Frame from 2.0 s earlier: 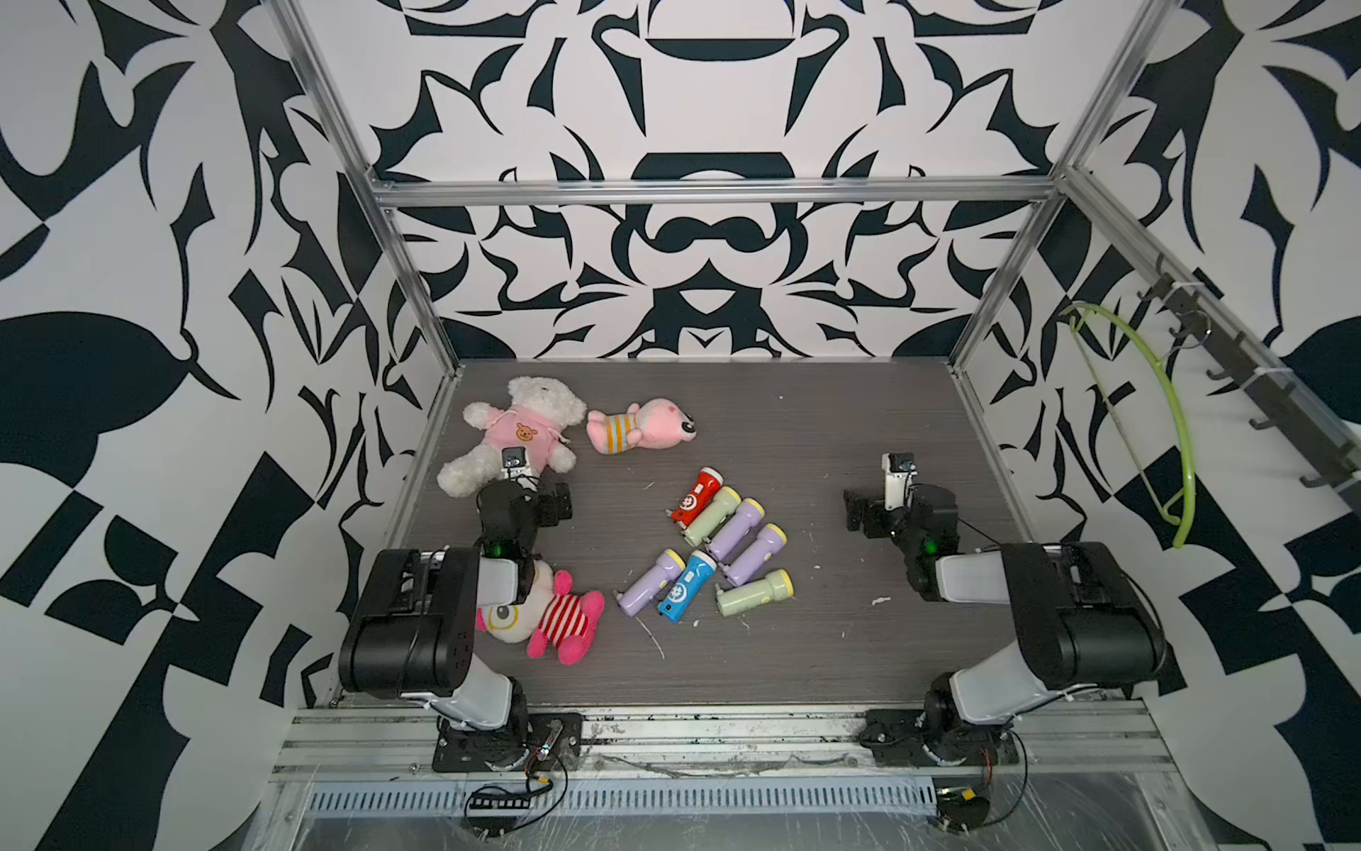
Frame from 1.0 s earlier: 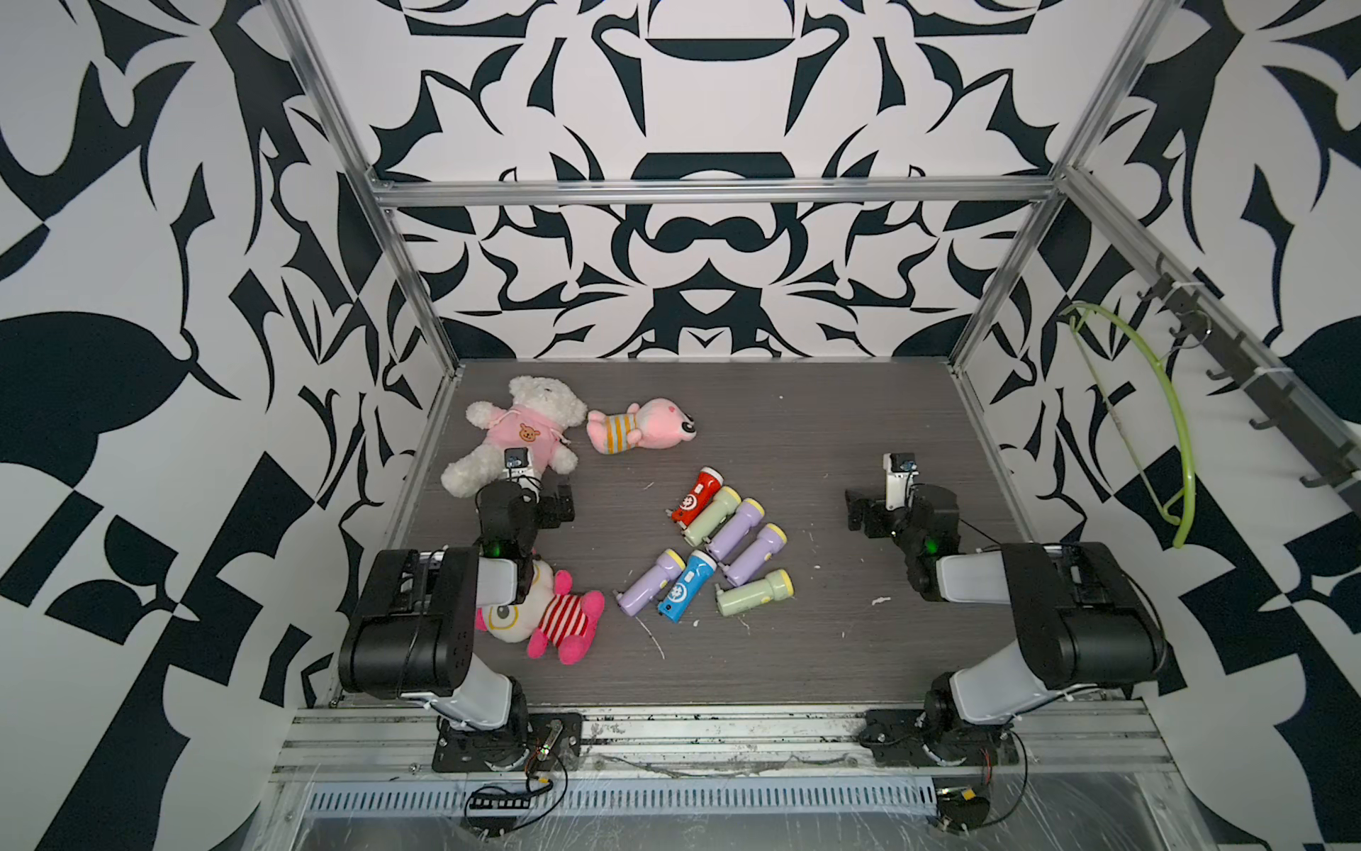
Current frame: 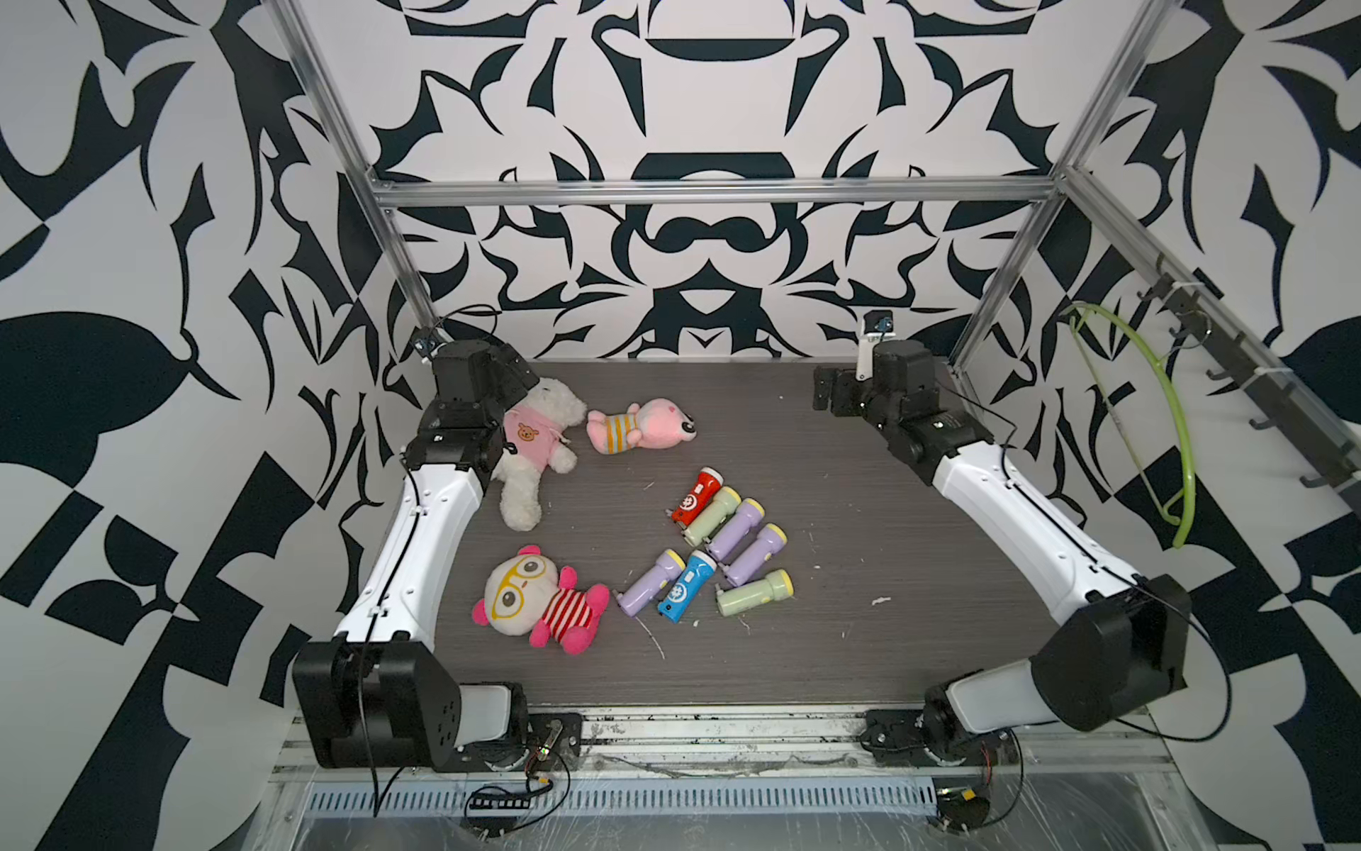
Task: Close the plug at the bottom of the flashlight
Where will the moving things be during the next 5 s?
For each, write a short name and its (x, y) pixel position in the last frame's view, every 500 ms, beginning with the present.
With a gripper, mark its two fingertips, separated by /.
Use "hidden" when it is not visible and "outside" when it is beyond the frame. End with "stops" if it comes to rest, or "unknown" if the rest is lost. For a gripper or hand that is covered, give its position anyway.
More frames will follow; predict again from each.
red flashlight: (695, 498) (695, 498) (695, 498) (696, 498) (698, 499) (699, 500) (711, 497) (736, 487) stops
robot's left gripper: (466, 392)/(513, 356) (495, 413)/(543, 383) (593, 481)/(638, 466) (641, 536)/(671, 522) (665, 541)/(692, 525) (680, 528)/(708, 508) (689, 514)/(717, 495) (704, 484)/(731, 464) (723, 424)/(749, 405) (685, 451)/(715, 430) (645, 455)/(672, 430)
robot's right gripper: (817, 375)/(873, 374) (811, 384)/(855, 383) (776, 423)/(803, 420) (718, 450)/(733, 447) (700, 458)/(714, 454) (696, 471)/(712, 467) (709, 474)/(726, 470) (743, 475)/(761, 471) (756, 474)/(779, 469) (740, 471)/(760, 455) (732, 487)/(750, 469)

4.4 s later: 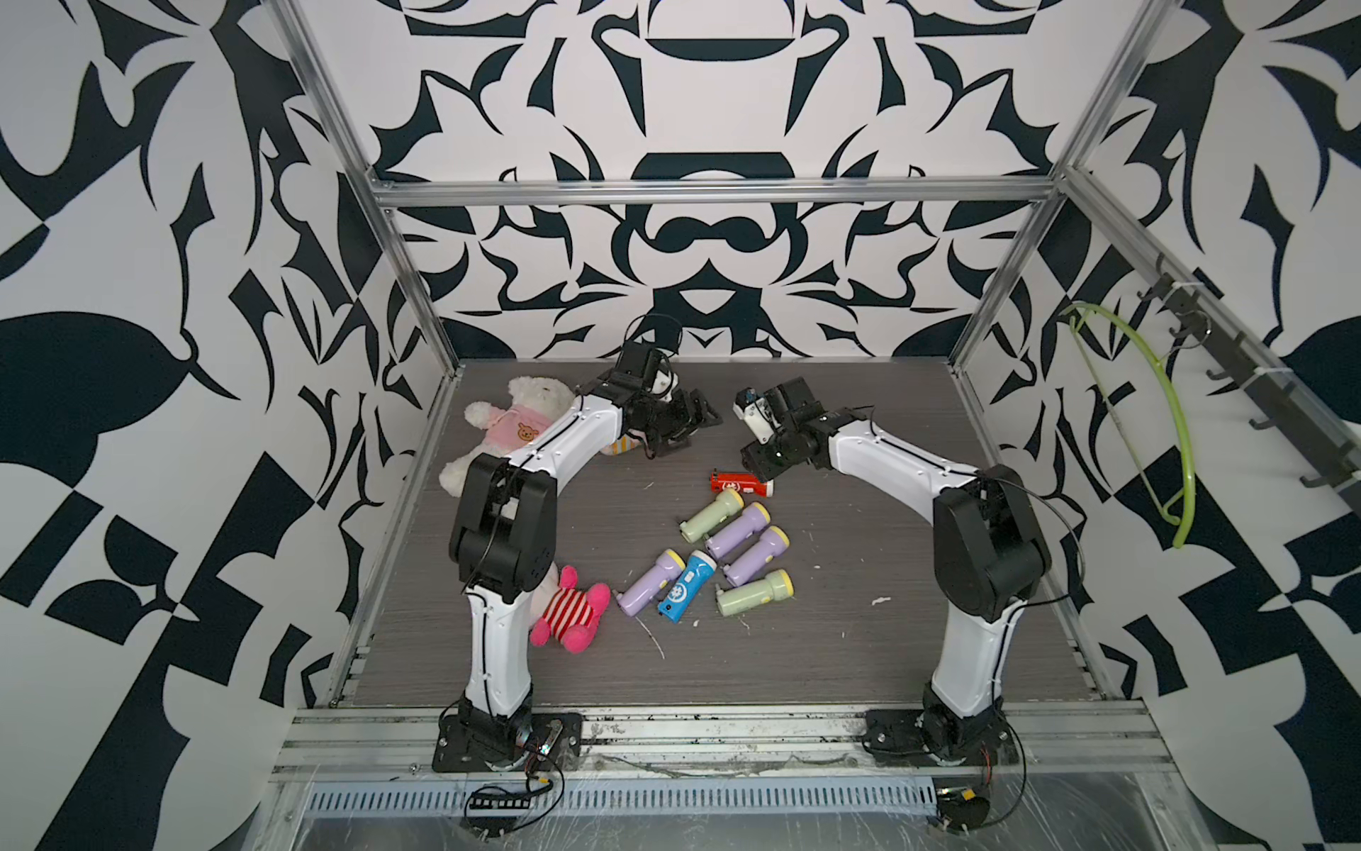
red flashlight: (740, 485) (742, 485) (744, 485) (745, 483) (746, 480) (746, 477) (751, 415) (767, 452) (789, 458) stops
robot's left gripper: (694, 442)/(723, 422) (651, 460)/(679, 435) (643, 453)/(671, 427) (642, 453)/(669, 427) (641, 454)/(670, 427) (639, 468)/(668, 441) (653, 436)/(679, 414) (682, 388)/(700, 375) (732, 397)/(744, 397) (753, 410)/(762, 412) (763, 411)/(769, 413)
robot's right gripper: (746, 465)/(767, 450) (733, 487)/(750, 468) (732, 495)/(748, 477) (731, 486)/(748, 470) (734, 482)/(747, 469) (730, 477)/(742, 468) (734, 413)/(748, 403) (752, 449)/(764, 436) (771, 461)/(777, 445) (784, 448)/(785, 431) (784, 456)/(783, 440)

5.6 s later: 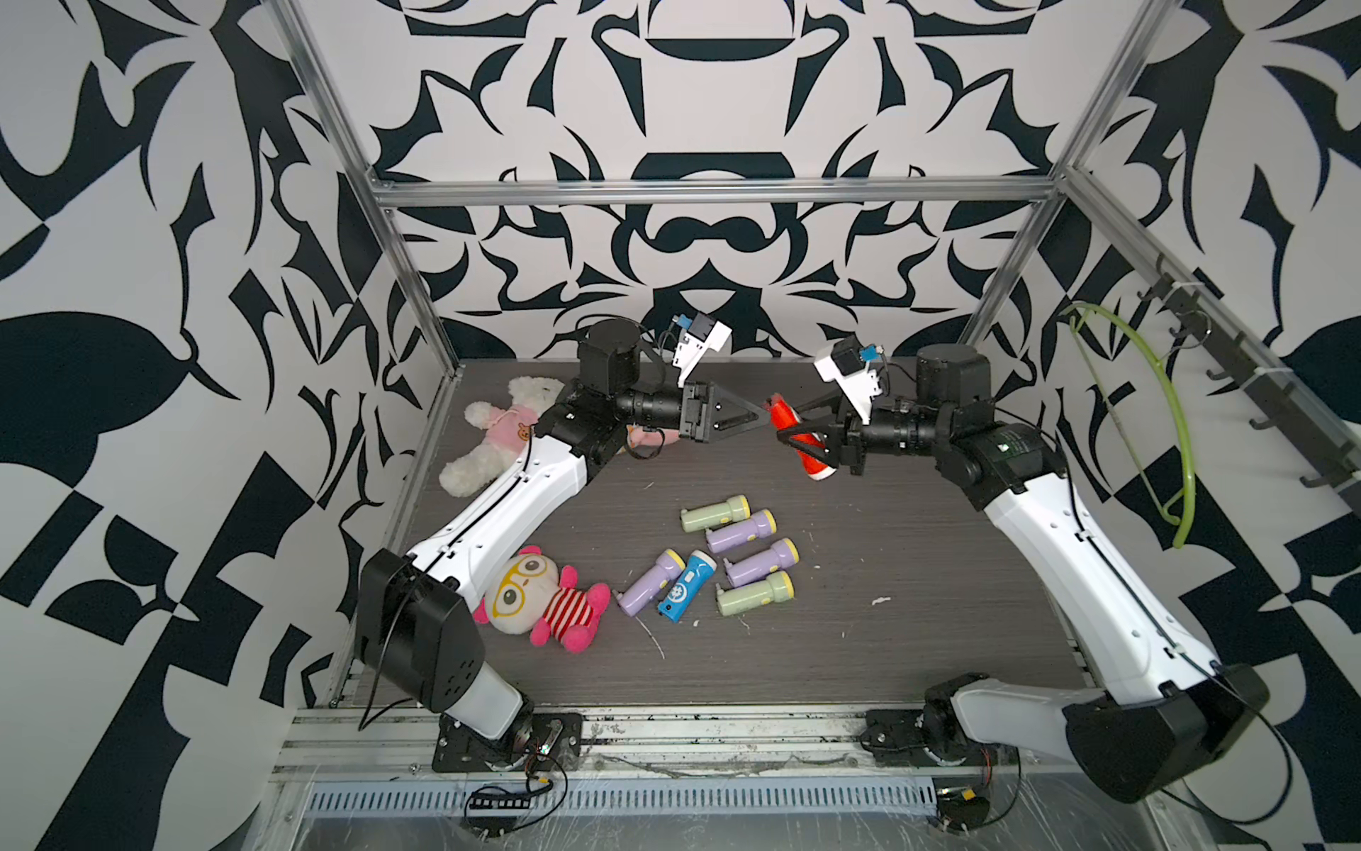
red flashlight: (802, 436) (755, 423) (759, 404) (756, 405) (747, 411) (716, 432) (710, 448) (713, 456) stops
robot's left gripper: (760, 412)/(770, 418) (755, 398)/(771, 402) (755, 382)/(766, 382) (751, 381)/(763, 380) (747, 380)/(761, 383) (707, 404)/(722, 416) (711, 427)/(721, 444) (716, 435)/(724, 454) stops
robot's right gripper: (780, 436)/(785, 421) (741, 414)/(753, 399) (745, 394)/(760, 381) (741, 395)/(757, 383) (724, 408)/(753, 388) (740, 420)/(771, 400) (738, 405)/(760, 393) (732, 411)/(740, 407) (736, 401)/(736, 401) (724, 426)/(724, 426) (723, 435)/(723, 435)

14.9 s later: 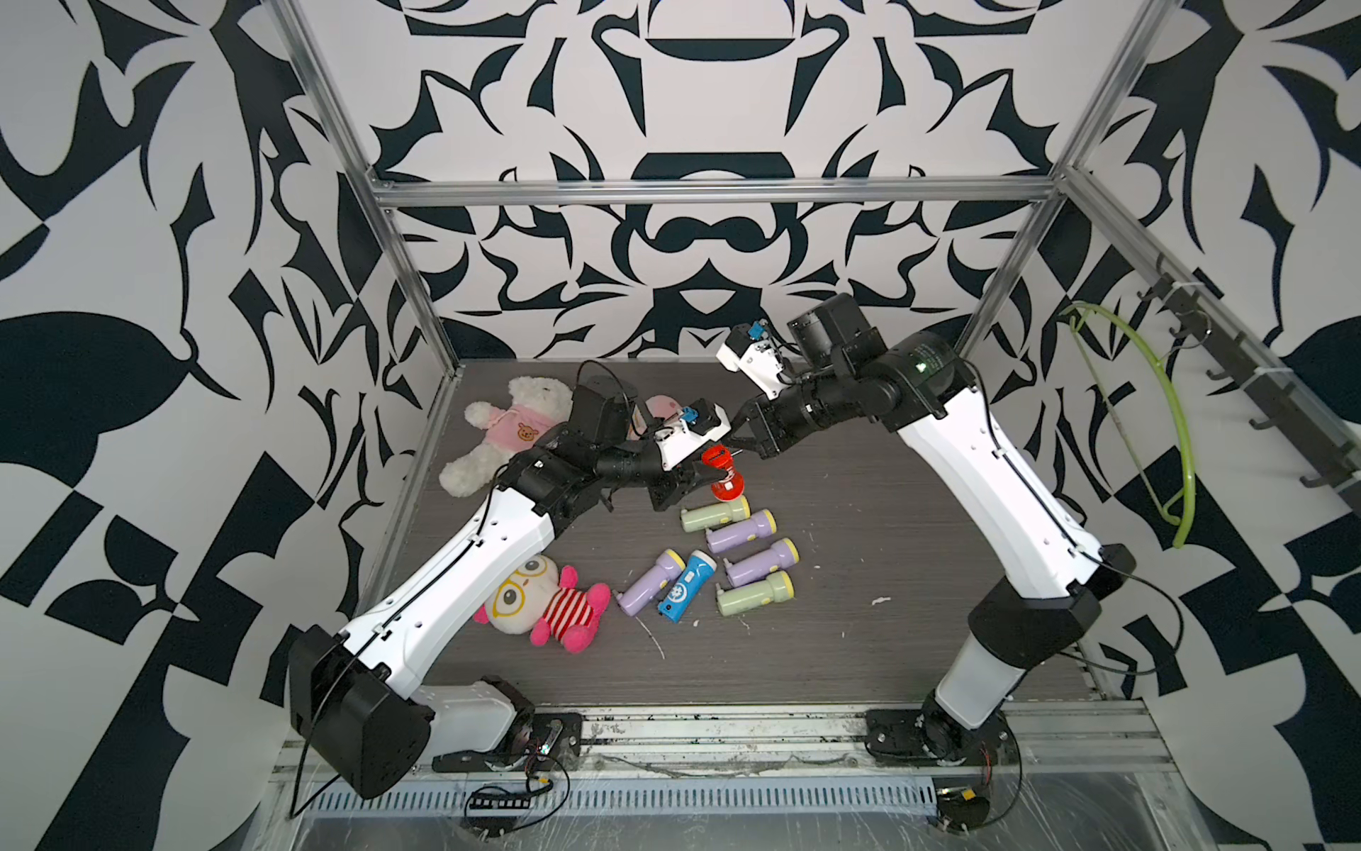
red flashlight: (723, 472) (723, 470) (721, 470) (720, 473) (719, 475) (715, 481) (711, 482) (710, 479) (717, 467) (727, 452) (738, 438)
robot's left gripper: (719, 455)/(725, 473) (720, 453)/(726, 471) (719, 452)/(725, 470) (719, 452)/(725, 470) (718, 454)/(725, 471) (715, 462)/(722, 479) (710, 464)/(717, 481) (708, 463)/(715, 480) (715, 449)/(722, 466) (722, 447)/(730, 464) (728, 408)/(738, 421)
robot's right gripper: (722, 441)/(722, 441) (717, 449)/(717, 449) (717, 449)/(717, 449) (722, 445)/(722, 445) (719, 449)/(719, 449) (715, 458)/(715, 458) (700, 462)/(700, 462) (688, 463)/(688, 463) (708, 429)/(708, 429) (775, 416)/(796, 414) (742, 484)/(785, 455)

